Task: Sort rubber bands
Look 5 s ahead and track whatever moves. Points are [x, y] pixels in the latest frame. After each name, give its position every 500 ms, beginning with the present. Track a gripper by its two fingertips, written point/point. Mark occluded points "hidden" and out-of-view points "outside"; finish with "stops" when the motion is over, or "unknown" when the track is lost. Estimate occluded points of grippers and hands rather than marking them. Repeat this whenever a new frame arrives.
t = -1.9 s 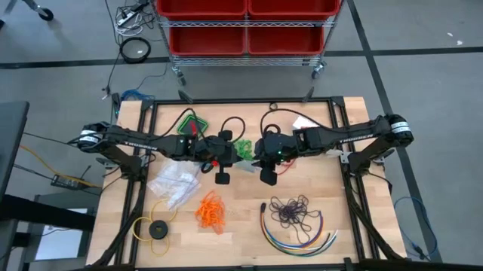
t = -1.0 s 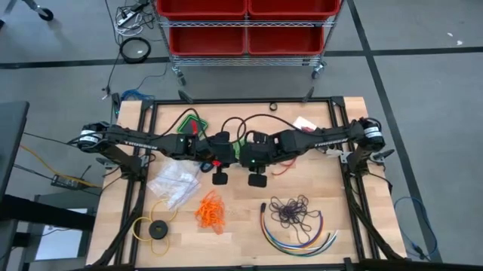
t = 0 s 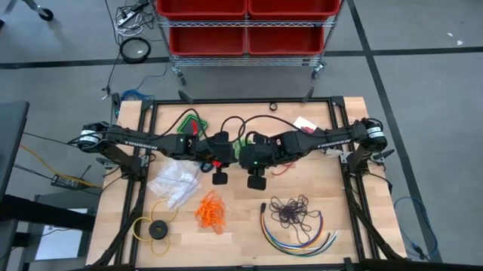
clear zip bag with blue seal: [239, 164] [239, 164] [239, 164] [238, 163] [238, 163] [237, 164] [236, 165] [234, 168] [232, 172] [231, 182] [231, 190]
robot's left gripper: [238, 161]/[238, 161] [238, 162]/[238, 162] [238, 162]/[238, 162] [240, 162]/[240, 162] [239, 163]/[239, 163] [239, 164]/[239, 164] [239, 168]/[239, 168] [239, 169]/[239, 169] [239, 174]/[239, 174] [238, 182]/[238, 182] [237, 187]/[237, 187]
robot's right gripper: [246, 168]/[247, 162] [247, 166]/[248, 159] [249, 165]/[250, 158] [251, 165]/[251, 159] [250, 166]/[251, 159] [248, 166]/[249, 160] [247, 166]/[247, 160] [248, 169]/[248, 162] [248, 172]/[249, 165] [250, 173]/[250, 168] [250, 180]/[249, 174]

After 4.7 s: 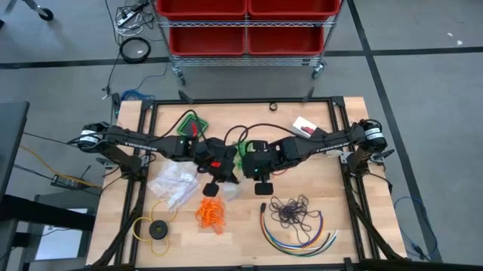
clear zip bag with blue seal: [231, 187] [231, 192] [231, 197] [232, 199] [237, 190] [245, 176] [246, 183] [243, 178] [240, 176] [238, 173] [236, 171]
robot's left gripper: [238, 184]/[238, 184] [236, 188]/[236, 188] [236, 192]/[236, 192] [238, 192]/[238, 192] [239, 181]/[239, 181] [241, 168]/[240, 169] [246, 173]/[246, 174] [247, 177]/[246, 178] [250, 184]/[249, 185] [245, 178]/[244, 184] [241, 173]/[240, 179]
robot's right gripper: [252, 174]/[251, 168] [250, 181]/[249, 176] [249, 187]/[248, 181] [249, 186]/[249, 184] [255, 181]/[255, 181] [262, 185]/[262, 185] [265, 179]/[265, 179] [263, 179]/[263, 179] [253, 176]/[253, 176] [250, 173]/[250, 173] [249, 171]/[249, 171]

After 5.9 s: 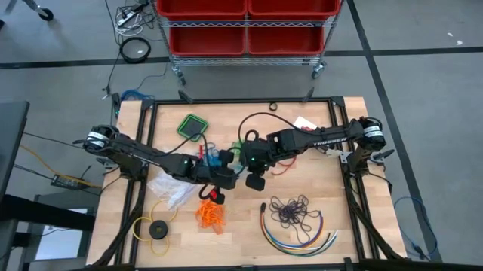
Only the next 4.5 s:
clear zip bag with blue seal: [236, 171] [236, 173] [236, 175] [236, 175] [236, 175] [234, 173] [233, 165] [232, 164] [236, 158] [240, 157]
robot's left gripper: [238, 177]/[238, 177] [240, 179]/[240, 179] [239, 178]/[239, 178] [239, 189]/[239, 189] [237, 189]/[237, 189] [237, 184]/[237, 186] [240, 175]/[239, 180] [237, 178]/[236, 184] [234, 171]/[234, 177] [233, 168]/[233, 174]
robot's right gripper: [248, 170]/[248, 170] [249, 172]/[250, 167] [250, 180]/[251, 176] [247, 168]/[247, 168] [243, 164]/[243, 164] [237, 157]/[237, 157] [238, 154]/[238, 154] [239, 144]/[239, 144] [243, 140]/[243, 140] [243, 145]/[243, 145]

